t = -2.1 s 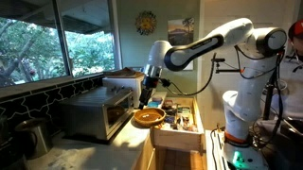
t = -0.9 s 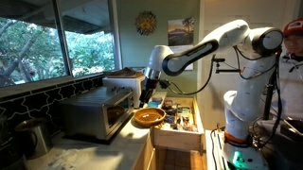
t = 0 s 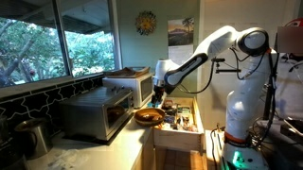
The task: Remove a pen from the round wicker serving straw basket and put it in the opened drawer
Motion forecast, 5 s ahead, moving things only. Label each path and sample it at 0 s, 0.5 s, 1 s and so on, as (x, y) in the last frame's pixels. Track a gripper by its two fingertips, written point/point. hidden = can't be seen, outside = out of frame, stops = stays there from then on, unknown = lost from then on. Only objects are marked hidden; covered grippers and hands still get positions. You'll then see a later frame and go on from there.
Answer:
pen: (145, 116) (145, 116) (145, 116) (145, 116) (145, 116) (145, 116) (145, 116) (144, 117) (150, 110) (167, 104) (174, 103)
gripper: (159, 101)/(154, 107) (155, 103)/(150, 108) (151, 107)/(145, 111) (149, 115)/(143, 120) (149, 116)/(143, 121) (149, 118)/(143, 122) (146, 122)/(144, 124) (145, 123)/(144, 123) (151, 110)/(150, 111) (167, 103)/(166, 104) (177, 102)/(177, 104)

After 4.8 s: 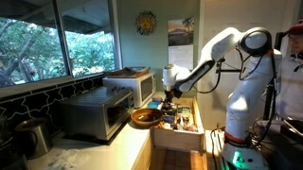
pen: (169, 105) (182, 100) (186, 100) (186, 99) (187, 97) (189, 96) (187, 96) (189, 102) (189, 102) (188, 104) (187, 106)
gripper: (170, 103)/(169, 104) (186, 99)/(186, 101) (189, 99)/(189, 100) (189, 97)/(189, 98) (190, 95)/(190, 96) (189, 96)/(188, 97) (186, 96)/(186, 97) (189, 104)/(189, 105) (189, 102)/(189, 103) (189, 104)/(189, 105) (188, 106)/(188, 107)

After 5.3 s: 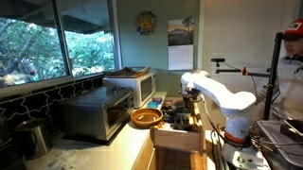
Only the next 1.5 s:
gripper: (187, 106)/(187, 107) (186, 102)/(187, 106) (180, 85)/(182, 91) (181, 73)/(183, 79)

